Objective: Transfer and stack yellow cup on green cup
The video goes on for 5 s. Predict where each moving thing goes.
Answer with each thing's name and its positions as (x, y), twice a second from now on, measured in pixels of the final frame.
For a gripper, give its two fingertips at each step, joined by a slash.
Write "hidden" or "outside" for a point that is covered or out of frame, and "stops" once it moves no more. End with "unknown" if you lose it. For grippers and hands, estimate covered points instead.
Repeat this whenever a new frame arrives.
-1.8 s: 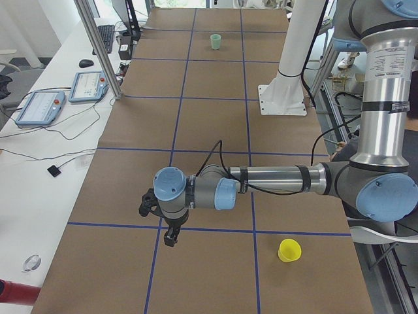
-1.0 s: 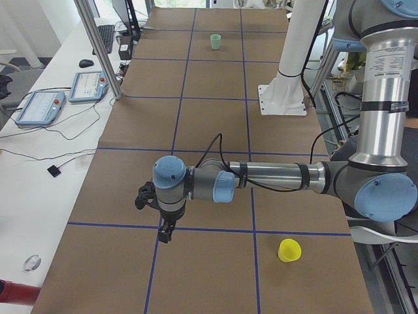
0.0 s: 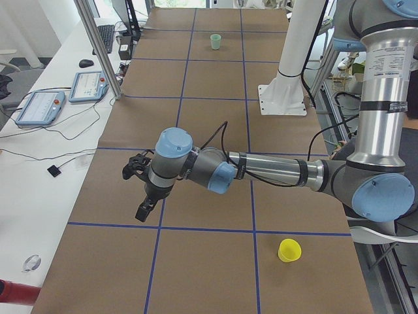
robot's left gripper: (142, 219)/(157, 200) (138, 208)/(152, 188) (134, 214)/(144, 193) (138, 239)/(139, 215) (151, 264)/(140, 242) (176, 288)/(154, 270) (203, 295)/(174, 288) (235, 282)/(205, 288) (263, 254)/(238, 270) (276, 225)/(258, 246) (275, 214)/(260, 235)

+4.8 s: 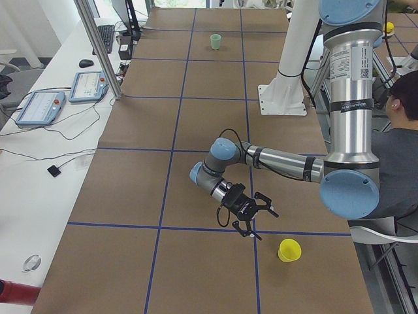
robot's left gripper: (278, 218)/(263, 239) (271, 214)/(258, 235) (270, 221)/(258, 241) (272, 229)/(261, 249) (277, 228)/(269, 249) (278, 229)/(272, 250) (281, 237)/(276, 259) (288, 240)/(285, 263) (293, 243)/(291, 266) (294, 242)/(293, 265) (297, 242)/(296, 265)

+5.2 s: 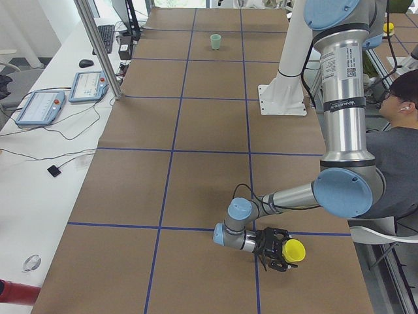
yellow cup: (293, 251) (295, 251) (296, 251) (297, 253) (297, 261) (296, 270) (279, 283) (254, 292) (226, 296) (199, 289) (171, 283)
robot's left gripper: (298, 243)/(297, 266) (301, 246)/(300, 263) (302, 246)/(301, 263) (305, 246)/(304, 264) (310, 255)/(305, 273) (309, 270)/(300, 287) (294, 289)/(279, 303) (269, 302)/(250, 312) (239, 313)/outside outside/(188, 313) (179, 307)/(161, 298)

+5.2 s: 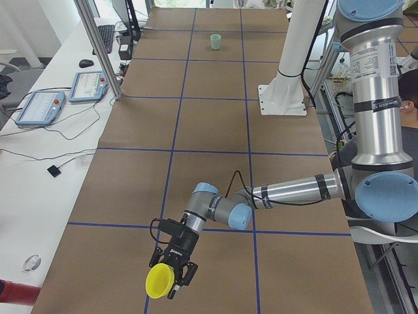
yellow cup: (160, 281) (139, 250) (124, 219) (122, 184) (134, 142) (157, 106) (185, 74) (198, 62) (211, 50) stops
robot's left gripper: (168, 299)/(151, 289) (140, 270)/(127, 257) (121, 237)/(116, 222) (117, 203)/(116, 188) (128, 155)/(132, 142) (153, 108)/(162, 99) (180, 79)/(191, 75) (204, 64)/(215, 62) (208, 52)/(220, 53) (206, 47)/(218, 48) (204, 49)/(216, 50)
robot's right gripper: (212, 7)/(210, 1) (213, 7)/(211, 1) (212, 7)/(211, 2) (212, 7)/(210, 3) (211, 6)/(208, 2) (202, 6)/(198, 2) (195, 7)/(191, 4) (189, 10)/(185, 10) (189, 19)/(187, 21) (203, 27)/(203, 30) (207, 32)/(209, 36)

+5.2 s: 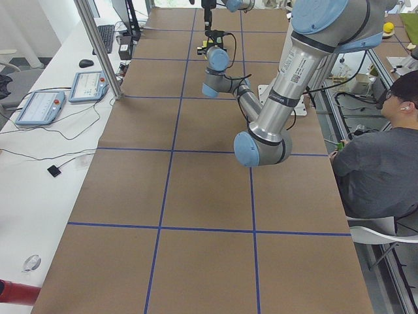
yellow cup: (209, 48) (209, 48) (209, 48) (209, 48) (209, 48) (209, 48) (209, 48) (209, 48) (208, 48) (205, 46) (200, 43)
robot's right gripper: (207, 34)/(208, 37) (207, 39)/(209, 41) (208, 42)/(209, 44) (209, 43)/(210, 45) (211, 45)/(211, 46) (212, 45)/(212, 46) (212, 46)/(212, 47) (211, 48)/(211, 49) (210, 48)/(210, 49) (210, 48)/(210, 48) (202, 44)/(202, 44)

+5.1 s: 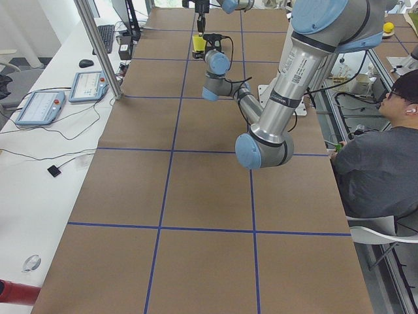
yellow cup: (199, 43) (195, 37) (191, 31) (196, 25) (204, 19) (208, 20) (212, 22) (216, 24) (216, 28) (216, 31) (216, 33)
robot's left gripper: (198, 53)/(214, 53) (186, 65)/(202, 65) (165, 97)/(181, 94) (142, 143)/(159, 140) (132, 191)/(149, 181) (159, 232)/(170, 211) (178, 251)/(184, 227) (183, 253)/(188, 228) (188, 252)/(193, 227) stops
robot's right gripper: (201, 43)/(201, 43) (194, 37)/(194, 37) (191, 31)/(191, 31) (198, 22)/(198, 22) (204, 18)/(204, 17) (209, 15)/(209, 15) (214, 16)/(214, 16) (217, 23)/(217, 23) (217, 27)/(216, 27) (217, 31)/(216, 30) (216, 31)/(216, 31)

